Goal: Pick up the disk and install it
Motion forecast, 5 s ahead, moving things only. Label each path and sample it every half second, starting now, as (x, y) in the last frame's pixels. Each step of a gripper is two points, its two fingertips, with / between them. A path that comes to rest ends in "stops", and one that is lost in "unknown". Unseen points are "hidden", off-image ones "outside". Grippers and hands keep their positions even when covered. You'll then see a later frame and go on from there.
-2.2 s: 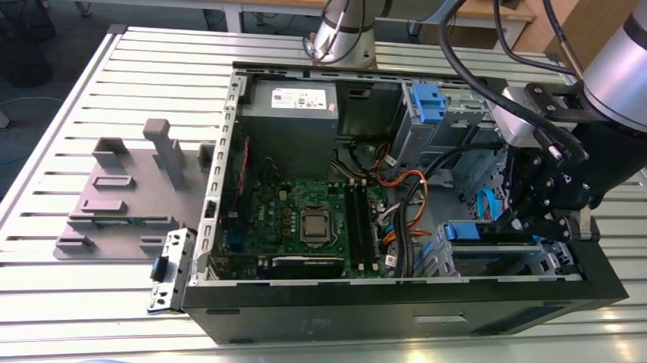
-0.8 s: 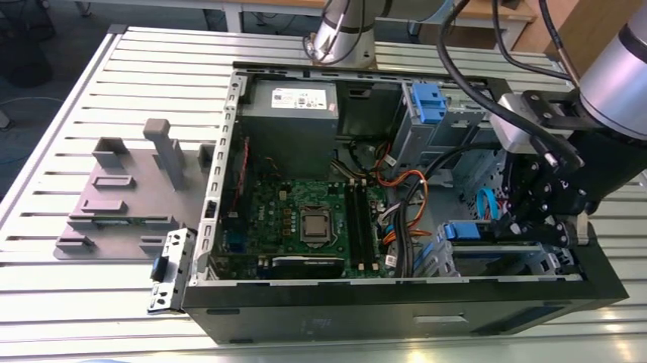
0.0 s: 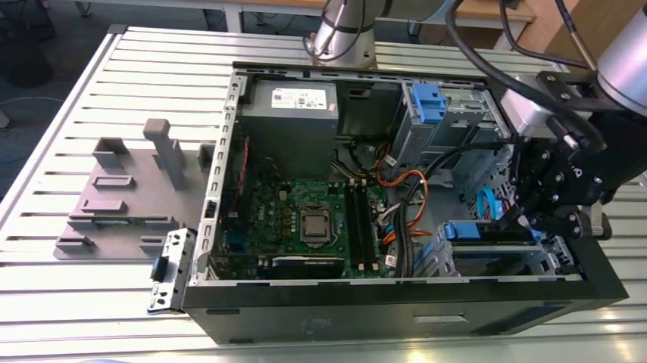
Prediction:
gripper: (509, 224)/(509, 225) (511, 222)/(511, 223) (512, 222)/(512, 223) (512, 222)/(512, 223) (520, 215)/(520, 215) (528, 207)/(528, 208) (531, 204)/(531, 205) (533, 202)/(534, 202) stops

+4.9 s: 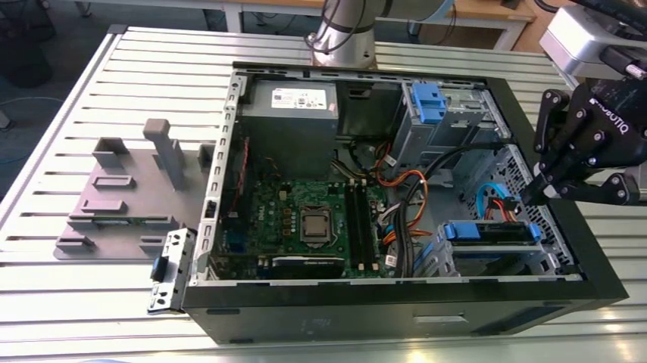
gripper: (530, 199)/(531, 199) (530, 199)/(531, 199) (530, 199)/(531, 199) (531, 198)/(532, 199) (531, 198)/(531, 198) (523, 190)/(523, 191) (522, 190)/(522, 190) (519, 185)/(524, 195) (517, 178)/(528, 202) (513, 182)/(524, 206) (507, 186)/(518, 210)

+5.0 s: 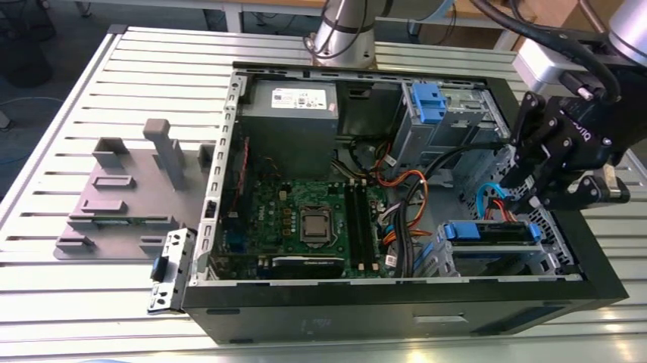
gripper: (507, 186)/(518, 210) (503, 191)/(513, 214) (502, 191)/(513, 214) (504, 196)/(510, 210) (506, 200)/(508, 205) (506, 203)/(508, 208) (505, 209)/(507, 214) (502, 211)/(504, 216) (500, 215)/(502, 220) stops

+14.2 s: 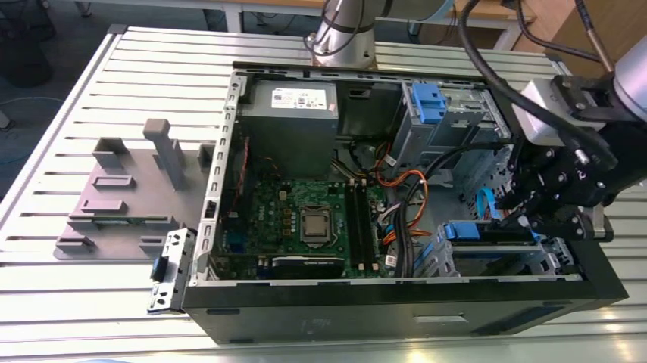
gripper: (503, 207)/(509, 223) (502, 204)/(508, 220) (501, 212)/(501, 213) (498, 216)/(498, 217) (496, 220)/(496, 220) (497, 219)/(497, 219) (505, 216)/(506, 216) (517, 215)/(517, 215) (528, 205)/(528, 206) (534, 199)/(534, 200) (534, 199)/(535, 200)

